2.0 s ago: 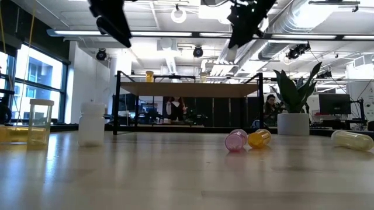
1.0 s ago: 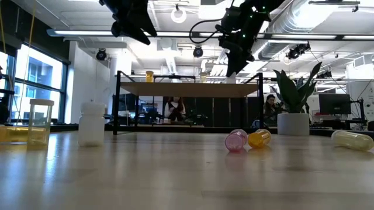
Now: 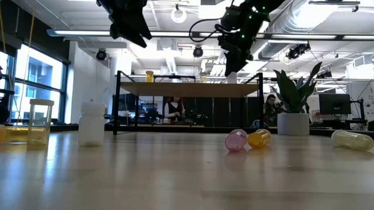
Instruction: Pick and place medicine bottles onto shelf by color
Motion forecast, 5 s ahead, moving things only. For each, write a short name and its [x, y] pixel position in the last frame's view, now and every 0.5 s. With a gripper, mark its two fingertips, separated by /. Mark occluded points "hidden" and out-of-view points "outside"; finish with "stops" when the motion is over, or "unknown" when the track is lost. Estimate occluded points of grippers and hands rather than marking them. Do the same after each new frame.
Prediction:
robot's left gripper: [145, 47]/[150, 40] [140, 47]/[143, 37] [117, 36]/[115, 24] [75, 4]/outside outside outside outside outside outside outside outside
robot's right gripper: [226, 76]/[230, 77] [224, 61]/[229, 63] [225, 38]/[230, 42] [220, 18]/[225, 25] [214, 0]/[219, 11] outside/[219, 6] outside/[222, 10] outside/[223, 10] outside/[223, 10] [219, 0]/[223, 12] [220, 2]/[225, 13]

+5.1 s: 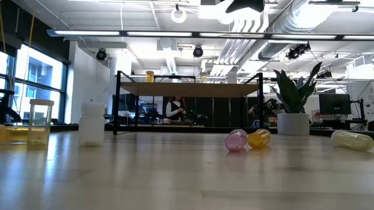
pink pill bottle: hidden [81, 12] [134, 16] [155, 26] [165, 43] [175, 59] [175, 66] [175, 72] [175, 78] stops
robot's left gripper: outside [102, 5]/outside [136, 13]/[139, 10] [156, 22]/[159, 19] [166, 37]/[169, 35] [174, 56]/[177, 55] [177, 72]/[180, 70] [175, 76]/[178, 75] [174, 77]/[177, 76] [175, 76]/[180, 74] [175, 68]/[180, 66]
robot's right gripper: [220, 2]/[225, 13] [219, 7]/[225, 17] [221, 19]/[228, 27] [227, 29]/[234, 35] [233, 35]/[240, 40] stops

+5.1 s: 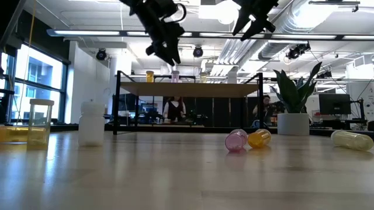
robot's left gripper: [173, 64]/[178, 62] [167, 49]/[170, 45] [155, 40]/[157, 33] [151, 11]/outside outside outside outside outside outside outside outside
robot's right gripper: [233, 35]/[240, 41] [229, 28]/[237, 36] [233, 31]/[242, 40] [275, 37]/[287, 49] outside outside outside outside outside outside outside

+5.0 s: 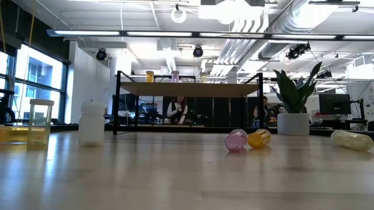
white medicine bottle: hidden hidden hidden [326, 51] [280, 45] [241, 45] [229, 50] [231, 53] [236, 70] [236, 75] [236, 75]
robot's left gripper: outside outside outside outside outside outside outside [160, 12]/[164, 4] [160, 13]/[163, 5] [160, 13]/[163, 6] [158, 16]/[162, 8]
robot's right gripper: outside outside outside [366, 41]/[370, 53] [260, 36]/[268, 43] [230, 32]/[236, 37] [227, 42]/[231, 45] [228, 48]/[230, 50] [231, 66]/[233, 67] [232, 70]/[234, 72] [228, 69]/[232, 71]

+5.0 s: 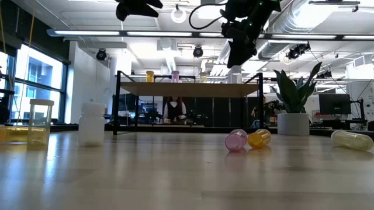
robot's left gripper: [158, 16]/[162, 8] [155, 20]/[159, 13] [130, 29]/[131, 18] [96, 16]/[93, 0] [64, 3]/outside outside outside [21, 119]/[6, 118] [32, 123]/[18, 122] [20, 142]/[3, 145] [15, 143]/[3, 145]
robot's right gripper: [228, 69]/[232, 71] [227, 67]/[231, 69] [229, 49]/[234, 52] [231, 40]/[236, 45] [226, 29]/[231, 37] [224, 19]/[229, 29] [224, 17]/[229, 26] [224, 18]/[229, 27] stops

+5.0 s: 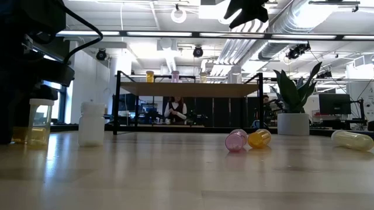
amber pill bottle: [21, 134] [16, 128] [33, 79] [106, 24] [138, 10] [160, 4] [174, 0] hidden hidden hidden [184, 9]
robot's left gripper: [15, 143]/[3, 145] [5, 135]/outside [31, 86]/[21, 84] [114, 28]/[108, 28] [149, 22]/[145, 26] [169, 9]/[165, 15] outside/[174, 3] outside/[178, 2] outside/[179, 2] outside/[177, 4] outside/[172, 6]
robot's right gripper: [225, 20]/[230, 28] [223, 13]/[228, 24] outside/[212, 5] outside/[200, 15] outside/[186, 12] outside/[184, 18] outside/[183, 6] outside/[182, 3] outside outside [183, 6]/[184, 15]

